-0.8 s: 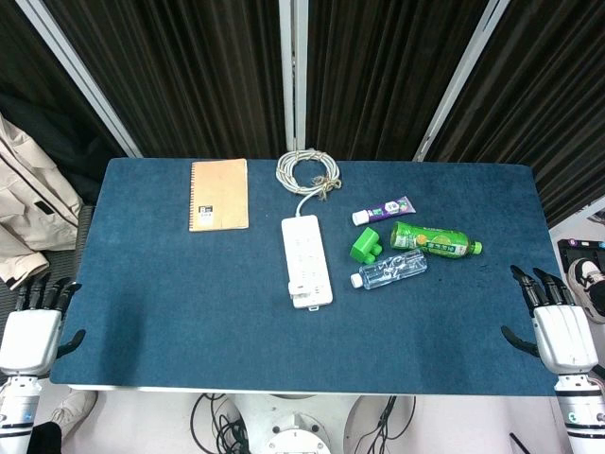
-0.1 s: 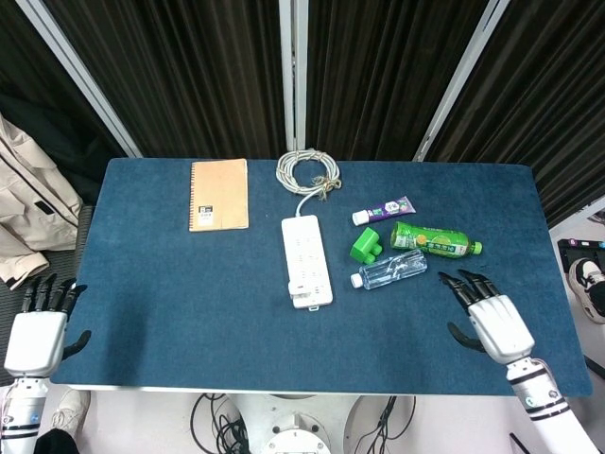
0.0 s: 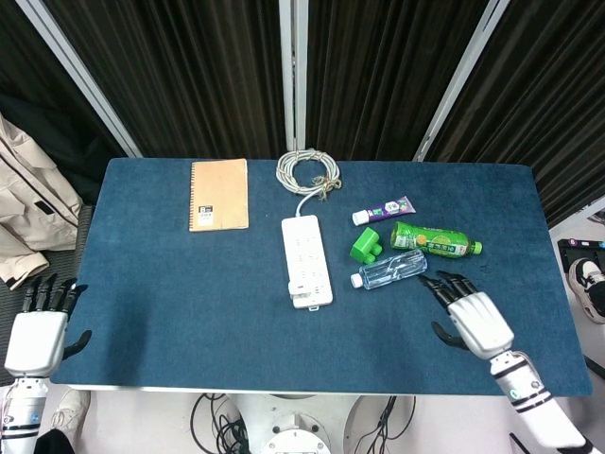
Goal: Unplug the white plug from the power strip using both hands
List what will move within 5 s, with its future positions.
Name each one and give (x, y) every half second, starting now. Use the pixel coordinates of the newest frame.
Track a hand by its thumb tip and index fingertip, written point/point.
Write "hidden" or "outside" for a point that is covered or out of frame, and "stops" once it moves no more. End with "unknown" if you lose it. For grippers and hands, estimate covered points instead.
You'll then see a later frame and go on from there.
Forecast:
white power strip: (306, 262) (306, 262) (305, 262) (297, 266) stops
white plug adapter: (299, 288) (299, 288) (298, 288) (282, 289) stops
left robot hand: (90, 331)/(87, 286) (95, 330)/(95, 285) (95, 330)/(95, 285) (98, 329)/(98, 283) (117, 316)/(122, 271) (190, 308)/(208, 270) (257, 308)/(282, 277) (274, 305)/(295, 281) (273, 302)/(290, 283) stops
right robot hand: (433, 323)/(419, 276) (354, 322)/(327, 282) (323, 331)/(295, 293) (302, 337)/(270, 301) (317, 314)/(287, 279) (323, 285)/(295, 258) (318, 275)/(293, 254) stops

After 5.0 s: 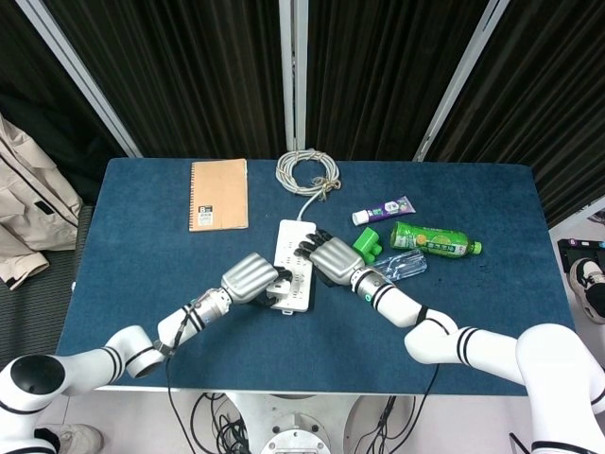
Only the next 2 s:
white plug adapter: (278, 287) (277, 285) (257, 273) (208, 273) (199, 271)
left robot hand: (275, 300)/(290, 280) (276, 298)/(290, 279) (257, 286)/(268, 267) (201, 286)/(214, 258) (131, 284)/(133, 232)
right robot hand: (317, 271)/(294, 252) (316, 276)/(292, 257) (318, 274)/(295, 253) (353, 257)/(330, 227) (439, 270)/(426, 224)

